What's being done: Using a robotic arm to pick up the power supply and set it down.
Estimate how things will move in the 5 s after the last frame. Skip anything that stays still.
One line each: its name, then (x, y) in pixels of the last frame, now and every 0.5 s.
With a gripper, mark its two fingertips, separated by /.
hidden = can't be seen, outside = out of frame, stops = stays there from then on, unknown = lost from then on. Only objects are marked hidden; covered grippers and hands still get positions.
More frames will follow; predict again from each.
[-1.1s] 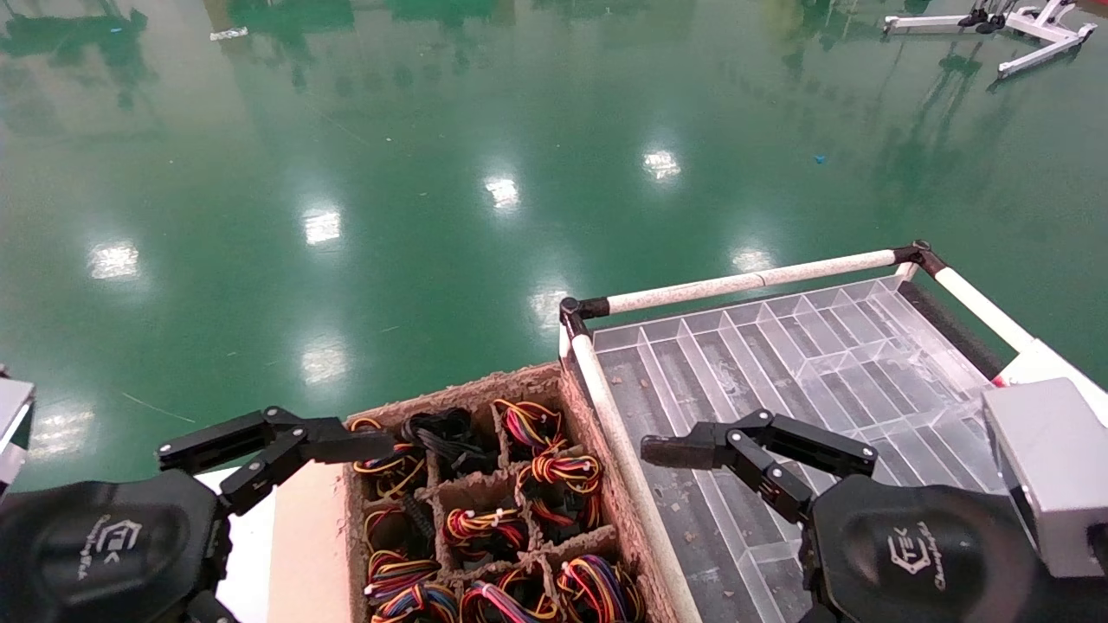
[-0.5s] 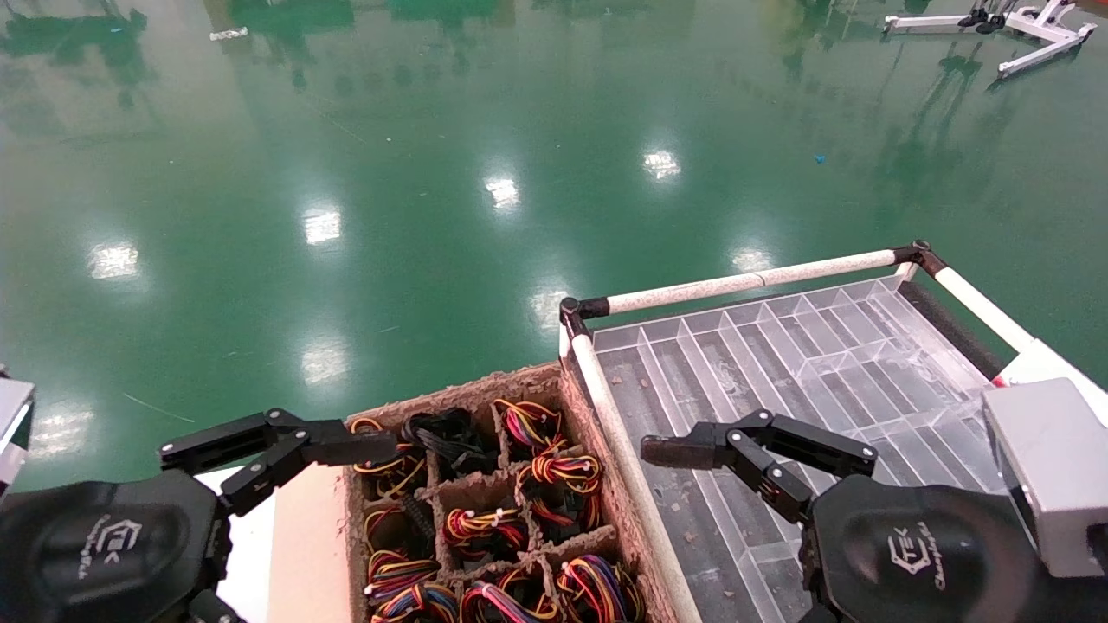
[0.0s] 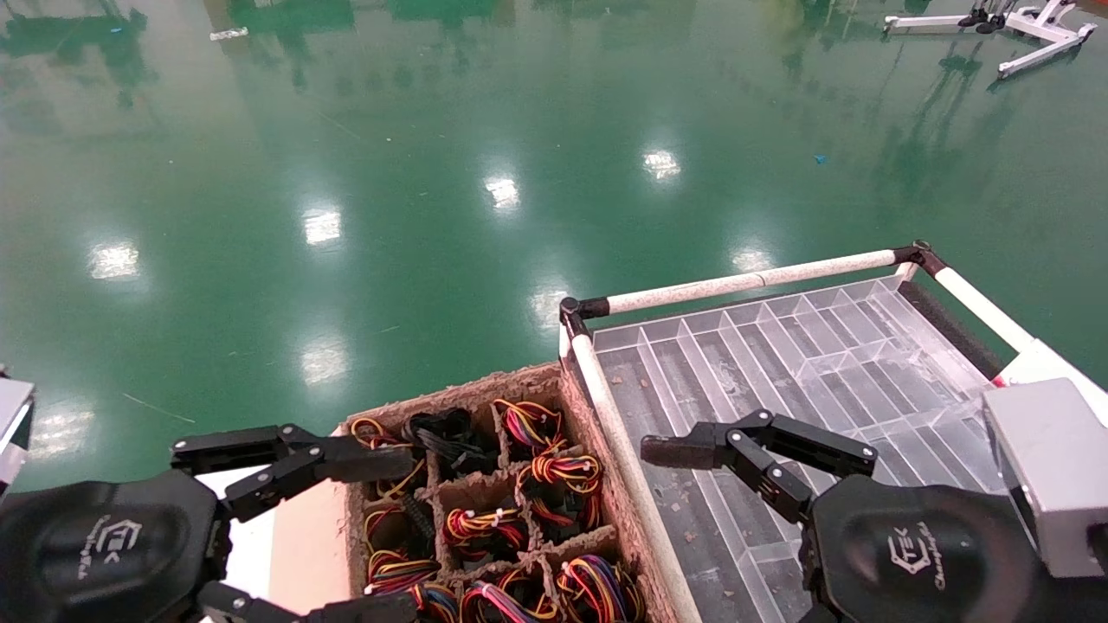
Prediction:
grey power supply with coloured wires: hidden hidden hidden hidden hidden hidden hidden hidden (570, 367) (615, 354) (676, 315)
robot's left gripper: (404, 605)/(404, 455) (421, 557)/(420, 487) (425, 529)/(424, 511) (425, 531)/(424, 509) (419, 564)/(418, 482) (399, 613)/(401, 450) outside/(392, 441) stops
robot's right gripper: outside/(654, 492) outside/(654, 492) outside/(661, 503) outside/(662, 583) outside/(647, 621) outside outside (649, 597)/(649, 589) (634, 364)/(635, 358) (670, 171)/(671, 165) (697, 171)/(698, 167)

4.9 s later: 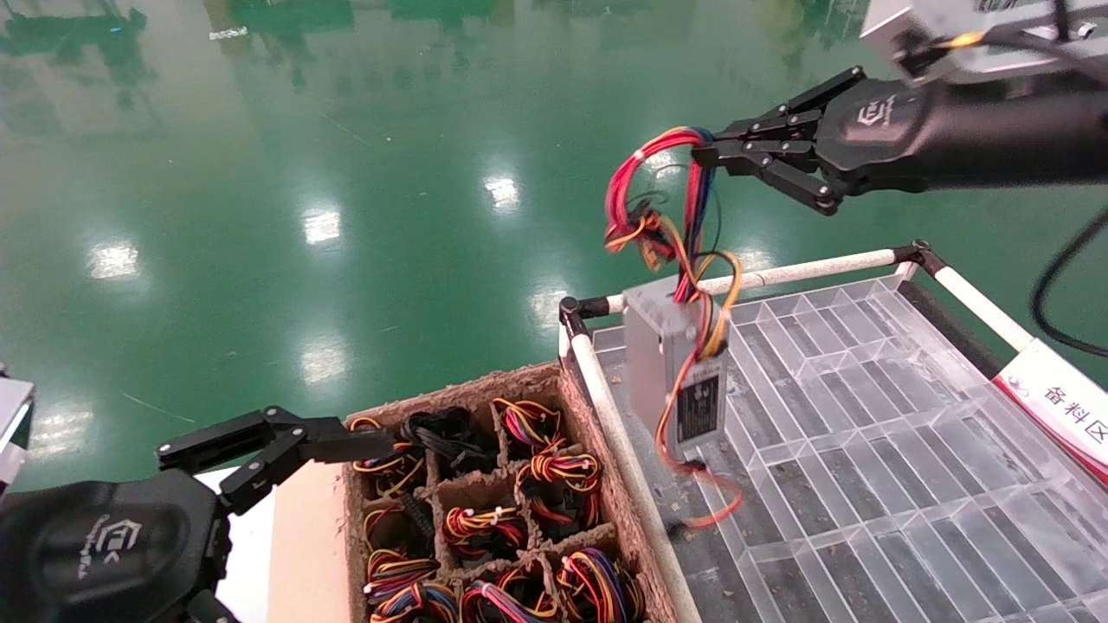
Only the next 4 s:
grey power supply with coloured wires: (675, 336) (661, 297) (625, 337) (609, 322) (630, 343) (632, 343) (633, 343) (629, 343) (624, 343)
robot's right gripper: (694, 166)/(695, 162) (684, 189)/(686, 186) (632, 225)/(633, 222) (623, 245)/(625, 242) (639, 249)/(641, 246) (647, 257)/(649, 254) (646, 260)/(652, 253) (639, 264)/(659, 243) (632, 276)/(669, 237)

